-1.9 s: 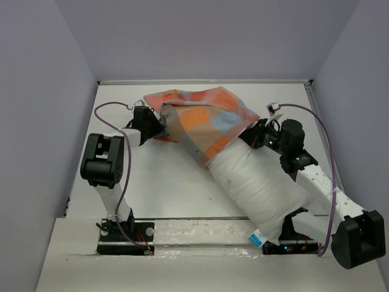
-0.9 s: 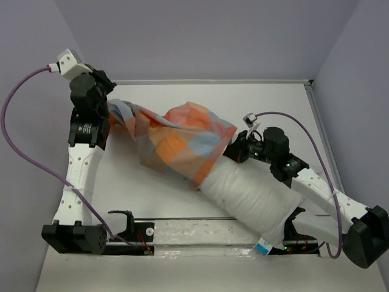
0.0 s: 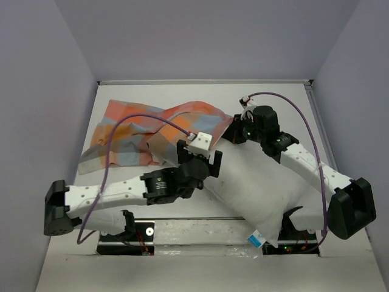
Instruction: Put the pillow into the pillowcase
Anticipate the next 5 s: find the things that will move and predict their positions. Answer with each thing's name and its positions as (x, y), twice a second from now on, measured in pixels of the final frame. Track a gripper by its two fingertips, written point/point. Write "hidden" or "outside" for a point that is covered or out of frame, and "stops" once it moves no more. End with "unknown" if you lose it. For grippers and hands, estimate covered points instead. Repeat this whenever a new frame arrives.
white pillow: (242, 173) (242, 170) (242, 171) (238, 171) (238, 155) (250, 148) (252, 152) (251, 151) (250, 151) (249, 149) (226, 149)
orange and blue plaid pillowcase: (155, 135) (163, 126) (157, 130) (147, 146) (177, 110) (169, 134) (173, 135) (174, 137) (174, 137) (176, 137) (169, 119)
robot's left gripper: (194, 148)/(217, 155) (193, 144)/(200, 146) (208, 128)/(208, 128) (216, 125)/(216, 125) (196, 125)/(196, 125) (221, 164)/(221, 164) (216, 156)/(233, 162) (219, 123)/(239, 128) (214, 118)/(228, 123) (221, 116)/(221, 116) (241, 110)/(241, 110)
robot's right gripper: (223, 133)/(223, 133) (224, 131)/(224, 131) (220, 128)/(220, 128) (209, 129)/(209, 129) (216, 117)/(216, 117) (226, 116)/(226, 116) (222, 139)/(222, 139) (236, 137)/(248, 137) (245, 141)/(259, 142) (239, 136)/(251, 136) (212, 140)/(212, 140)

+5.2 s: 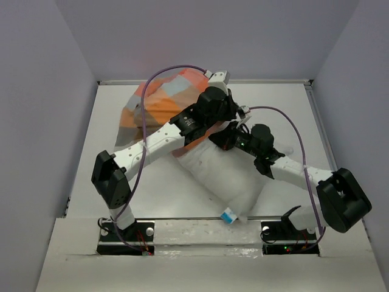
white pillow: (218, 149) (232, 171) (242, 144) (242, 143) (242, 143) (234, 139) (222, 133) (204, 170) (204, 166) (207, 155) (207, 155)
orange and blue plaid pillowcase: (167, 113) (195, 108) (194, 106) (191, 105) (191, 105) (174, 113) (145, 126) (133, 161) (126, 135) (155, 108) (157, 106)
robot's left gripper: (240, 109)/(240, 109) (224, 118)/(243, 118) (182, 147)/(201, 148) (192, 141)/(208, 145) (198, 136)/(198, 136) (210, 137)/(210, 137) (213, 143)/(213, 143) (193, 140)/(193, 140) (199, 112)/(201, 112) (187, 90)/(209, 91) (176, 106)/(195, 115)
robot's right gripper: (207, 137)/(207, 137) (217, 143)/(217, 143) (234, 118)/(241, 118) (234, 131)/(244, 129) (221, 147)/(237, 142) (219, 142)/(219, 142) (209, 128)/(209, 128) (194, 153)/(194, 153) (202, 136)/(202, 136) (226, 94)/(237, 97) (211, 151)/(215, 149)

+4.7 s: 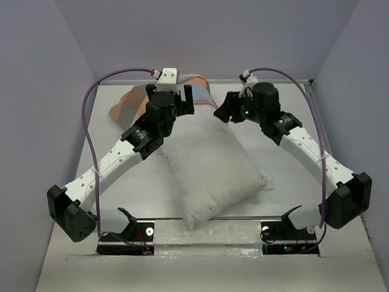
white pillow: (207, 155) (207, 155) (207, 155) (208, 159) (213, 161) (230, 158) (244, 155) (242, 153) (240, 152) (240, 154) (236, 162)
orange and blue plaid pillowcase: (157, 106) (157, 106) (157, 106) (157, 106) (156, 103) (168, 121) (178, 134) (180, 126) (181, 121) (181, 120) (175, 125)
robot's left gripper: (169, 96)/(191, 97) (176, 101)/(193, 111) (184, 100)/(184, 100) (194, 97)/(194, 97) (208, 120)/(208, 120) (225, 140)/(225, 140) (186, 123)/(208, 126) (151, 165)/(171, 163) (156, 148)/(167, 146) (145, 130)/(145, 130) (102, 45)/(114, 38)
robot's right gripper: (215, 112)/(224, 111) (217, 150)/(222, 148) (214, 151)/(227, 147) (206, 132)/(211, 131) (205, 123)/(205, 123) (218, 112)/(218, 111) (236, 117)/(237, 117) (234, 116)/(234, 116) (232, 117)/(232, 117) (232, 118)/(232, 118) (221, 131)/(221, 131)

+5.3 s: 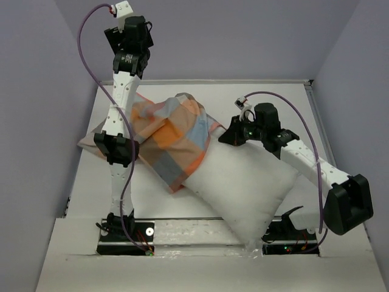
white pillow: (230, 172) (231, 163) (237, 151) (235, 153) (227, 161) (219, 170) (230, 153) (230, 153) (226, 152) (225, 146) (235, 151)
orange and blue plaid pillowcase: (163, 137) (159, 133) (158, 120) (156, 120) (151, 120) (151, 114) (161, 111) (161, 111) (161, 111) (159, 112) (157, 120)
robot's left gripper: (120, 47)/(141, 39) (183, 70)/(212, 75) (177, 152)/(198, 159) (187, 131)/(206, 136) (214, 108)/(214, 108) (222, 113)/(225, 114) (178, 145)/(196, 144) (166, 154)/(180, 152) (173, 142)/(173, 142) (180, 143)/(180, 143) (204, 122)/(204, 122)
robot's right gripper: (218, 139)/(218, 139) (219, 126)/(219, 126) (225, 115)/(225, 115) (224, 119)/(224, 119) (209, 130)/(209, 130) (215, 130)/(215, 130) (227, 110)/(234, 110) (215, 133)/(222, 129) (196, 149)/(213, 140) (203, 131)/(203, 131) (219, 120)/(219, 120)

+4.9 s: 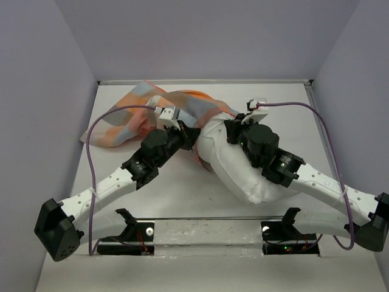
white pillow: (236, 152) (232, 149) (231, 151) (232, 156) (227, 167) (226, 169) (226, 169) (217, 169) (217, 157) (218, 146) (218, 145)
orange and blue plaid pillowcase: (157, 117) (156, 129) (157, 136) (159, 143) (157, 155) (157, 158) (157, 157) (152, 145) (163, 121) (171, 111) (170, 111)
robot's left gripper: (199, 129)/(199, 129) (203, 132)/(203, 132) (218, 131)/(218, 131) (213, 166)/(222, 169) (199, 122)/(218, 126) (210, 132)/(226, 141) (212, 123)/(212, 123) (220, 104)/(220, 104) (230, 106)/(230, 106) (238, 120)/(242, 120) (241, 91)/(270, 94)
robot's right gripper: (224, 120)/(224, 120) (216, 114)/(216, 114) (212, 119)/(212, 119) (218, 135)/(218, 135) (221, 155)/(230, 153) (249, 146)/(249, 146) (235, 131)/(253, 130) (213, 143)/(213, 143) (214, 130)/(214, 130) (223, 118)/(223, 118) (233, 117)/(243, 118)

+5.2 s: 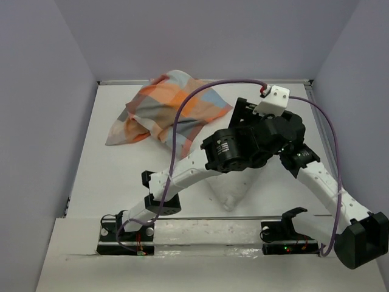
white pillow: (218, 145) (218, 145) (218, 145) (218, 145) (218, 145) (218, 145) (218, 145) (217, 144) (216, 142) (213, 138) (211, 135)
robot's left gripper: (240, 111)/(267, 119) (178, 116)/(213, 122) (215, 86)/(242, 88) (161, 19)/(195, 23) (172, 141)/(192, 147) (175, 156)/(192, 159) (177, 150)/(190, 153) (179, 145)/(188, 147) (175, 138)/(179, 139) (181, 140)/(181, 140) (202, 138)/(202, 138)
robot's right gripper: (233, 124)/(243, 123) (229, 141)/(236, 137) (229, 143)/(237, 139) (229, 145)/(236, 141) (228, 146)/(235, 142) (215, 156)/(224, 150) (210, 156)/(220, 150) (208, 157)/(219, 150) (198, 152)/(215, 143) (200, 142)/(200, 142) (200, 132)/(200, 132)

